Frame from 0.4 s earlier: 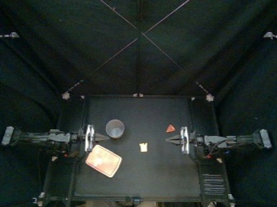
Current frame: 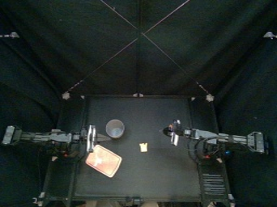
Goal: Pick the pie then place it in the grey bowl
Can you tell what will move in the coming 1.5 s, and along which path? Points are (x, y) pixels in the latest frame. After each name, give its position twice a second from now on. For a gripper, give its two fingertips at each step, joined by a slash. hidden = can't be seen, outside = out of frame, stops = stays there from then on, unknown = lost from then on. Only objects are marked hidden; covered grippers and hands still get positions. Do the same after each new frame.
left gripper: (111, 138)/(111, 139) (111, 137)/(111, 138) (111, 134)/(111, 135) (110, 133)/(110, 134)
right gripper: (159, 131)/(159, 131) (169, 126)/(166, 133) (171, 126)/(169, 134) (171, 129)/(170, 134)

